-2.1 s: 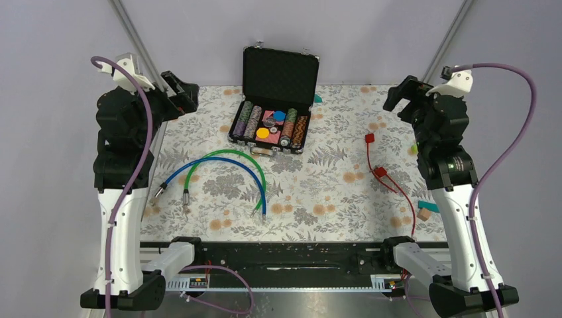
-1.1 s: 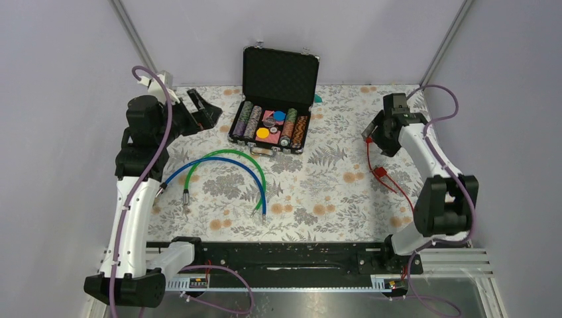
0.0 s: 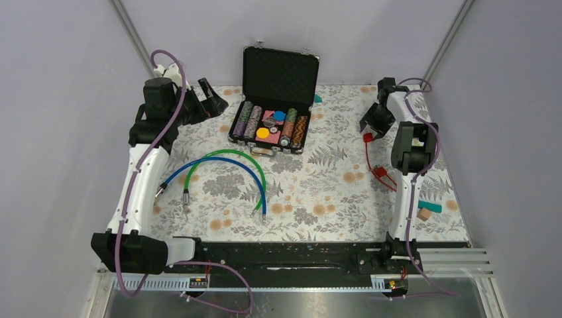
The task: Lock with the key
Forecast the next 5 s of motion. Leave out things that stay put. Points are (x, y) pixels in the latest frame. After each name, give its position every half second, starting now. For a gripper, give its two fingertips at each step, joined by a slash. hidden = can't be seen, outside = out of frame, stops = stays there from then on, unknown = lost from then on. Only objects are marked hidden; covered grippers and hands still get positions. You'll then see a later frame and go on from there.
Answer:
red cable padlock: (372, 160) (370, 159) (368, 158) (362, 158) (353, 157) (331, 154) (314, 154) (310, 157) (305, 154) stops
robot's left gripper: (203, 111)/(226, 103) (203, 109)/(226, 101) (202, 109)/(226, 101) (203, 112)/(226, 104) (230, 130)/(250, 125) (283, 137)/(299, 135) (305, 138)/(314, 137) (313, 138)/(313, 138) (306, 132)/(306, 131) (299, 125)/(300, 125) (285, 140)/(293, 132)
robot's right gripper: (362, 132)/(373, 140) (356, 132)/(369, 141) (358, 136)/(364, 140) (355, 135)/(361, 140) (338, 131)/(344, 136) (315, 123)/(319, 128) (309, 123)/(313, 130) (308, 124)/(311, 131) (310, 127)/(322, 142) (293, 157)/(308, 154) (294, 164)/(294, 164)

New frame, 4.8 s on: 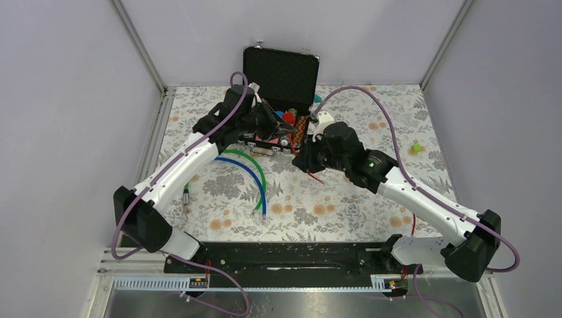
red cable padlock: (298, 145) (310, 161) (317, 175) (321, 187) (320, 191) (320, 192) (321, 190) (327, 177) (318, 173) (316, 170) (315, 167)
small silver keys: hidden (298, 133) (297, 143) (295, 160) hidden hidden hidden hidden hidden hidden hidden
robot's left gripper: (293, 130)/(293, 129) (269, 152)/(289, 146) (264, 141)/(277, 164) (300, 154)/(304, 184) (307, 153)/(309, 172) (307, 159)/(308, 171) (308, 167)/(308, 172) (300, 160)/(300, 165) (288, 158)/(288, 163) stops
robot's right gripper: (294, 161)/(297, 160) (304, 167)/(304, 167) (321, 184)/(321, 184) (321, 195)/(321, 195) (318, 197)/(318, 197) (316, 196)/(316, 196) (316, 197)/(316, 197) (319, 190)/(338, 178) (346, 191)/(357, 182) (345, 198)/(356, 188) (345, 192)/(345, 192)

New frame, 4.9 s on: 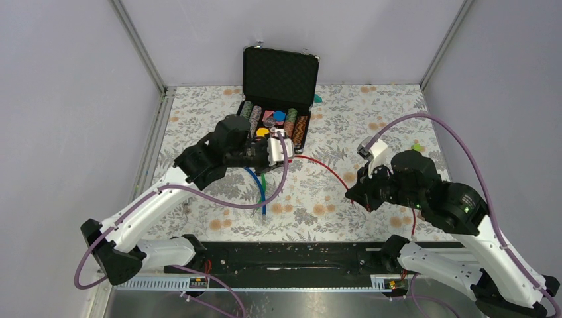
red cable padlock: (316, 167) (304, 167) (303, 163) (303, 159) (302, 156) (303, 155) (304, 154) (302, 145) (292, 127) (285, 119) (289, 121)
small silver keys: hidden (289, 191) (293, 188) (298, 186) (302, 184) (303, 183) (305, 182) (305, 170) (299, 156) stops
robot's left gripper: (288, 157)/(288, 163) (299, 180)/(299, 185) (306, 175)/(306, 180) (308, 173)/(308, 178) (309, 172)/(309, 176) (310, 169)/(310, 174) (310, 170)/(311, 174) (310, 157)/(311, 161) (305, 144)/(306, 148) (294, 134)/(296, 138) (303, 142)/(304, 146)
robot's right gripper: (346, 193)/(346, 193) (317, 171)/(317, 171) (305, 153)/(305, 153) (307, 157)/(307, 157) (306, 156)/(306, 156) (306, 160)/(306, 160) (306, 161)/(306, 161) (313, 159)/(320, 152) (307, 175)/(320, 161) (289, 178)/(294, 160) (288, 167)/(288, 153)

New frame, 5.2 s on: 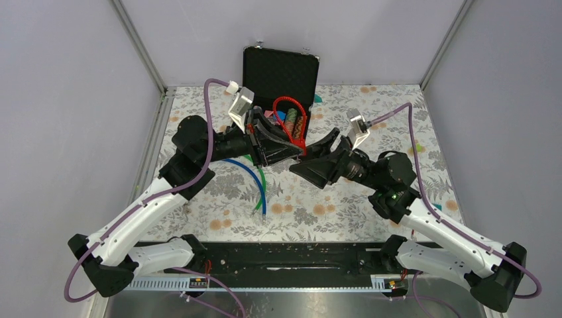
red cable padlock: (292, 124) (287, 125) (287, 124) (287, 122) (286, 112) (289, 114) (292, 122) (290, 123) (289, 122) (288, 120) (282, 130)
small silver keys: (298, 158) (294, 162) (293, 162) (295, 166) (293, 157) (288, 150) (293, 159) (292, 159) hidden hidden (294, 168)
robot's left gripper: (303, 144)/(304, 148) (301, 146)/(301, 151) (301, 145)/(301, 150) (302, 145)/(302, 149) (297, 131)/(299, 134) (292, 133)/(295, 136) (298, 141)/(299, 145) (299, 144)/(301, 147) (300, 144)/(301, 148) (300, 141)/(301, 144) (296, 146)/(297, 149)
robot's right gripper: (290, 165)/(289, 153) (294, 166)/(292, 160) (292, 164)/(290, 158) (292, 158)/(291, 156) (291, 145)/(291, 145) (283, 171)/(295, 156) (285, 169)/(293, 152) (286, 162)/(290, 152) (288, 158)/(290, 151) (288, 153)/(288, 153) (294, 162)/(294, 161)

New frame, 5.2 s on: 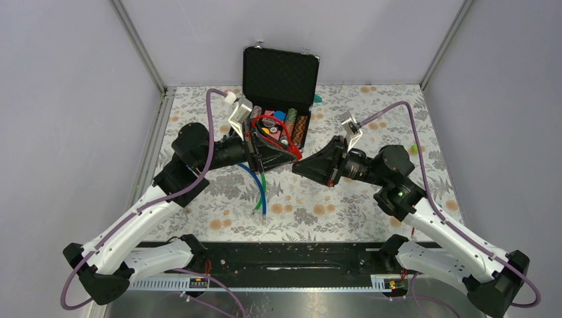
red cable padlock: (279, 136) (279, 140) (279, 147) (278, 150) (275, 144) (275, 144) (274, 141) (276, 143) (278, 146) (276, 147) (271, 141)
robot's left gripper: (295, 150)/(296, 153) (292, 150)/(293, 153) (292, 159)/(293, 163) (290, 162)/(292, 167) (287, 157)/(288, 161) (288, 158)/(289, 163) (289, 155)/(289, 159) (290, 150)/(291, 155) (290, 159)/(291, 164) (287, 158)/(288, 162) (278, 148)/(280, 153)
robot's right gripper: (292, 167)/(292, 166) (293, 163)/(293, 163) (294, 174)/(294, 173) (294, 182)/(295, 175) (292, 183)/(293, 162) (285, 172)/(285, 162) (285, 165)/(285, 164) (284, 161)/(284, 159) (288, 171)/(288, 171) (285, 169)/(285, 169) (285, 178)/(285, 178)

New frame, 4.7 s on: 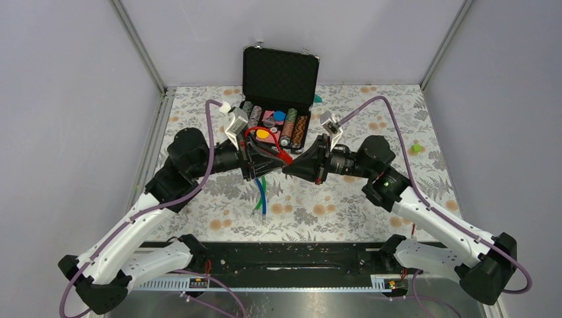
red cable padlock: (271, 145) (270, 138) (299, 143) (321, 149) (325, 151) stops
red cable padlock: (398, 193) (398, 193) (398, 193) (398, 193) (398, 193) (398, 193) (398, 193) (400, 189) (382, 169) (335, 167) (307, 170)
small silver keys: (285, 174) (295, 174) (322, 164) (336, 161) (338, 162) (339, 161) (339, 161) (339, 161) (339, 161) hidden hidden
robot's left gripper: (284, 156)/(286, 159) (275, 142)/(276, 147) (302, 151)/(305, 153) (327, 160)/(330, 161) (319, 156)/(328, 156) (309, 152)/(319, 153) (287, 153)/(300, 156) (276, 148)/(295, 154) (259, 135)/(283, 139) (257, 124)/(277, 127) (287, 159)/(295, 158)
robot's right gripper: (283, 168)/(283, 168) (289, 186)/(289, 186) (325, 147)/(325, 147) (337, 159)/(337, 159) (334, 152)/(342, 156) (361, 152)/(375, 163) (379, 169)/(390, 182) (380, 169)/(385, 175) (353, 150)/(359, 154) (313, 169)/(319, 166) (287, 192)/(290, 184)

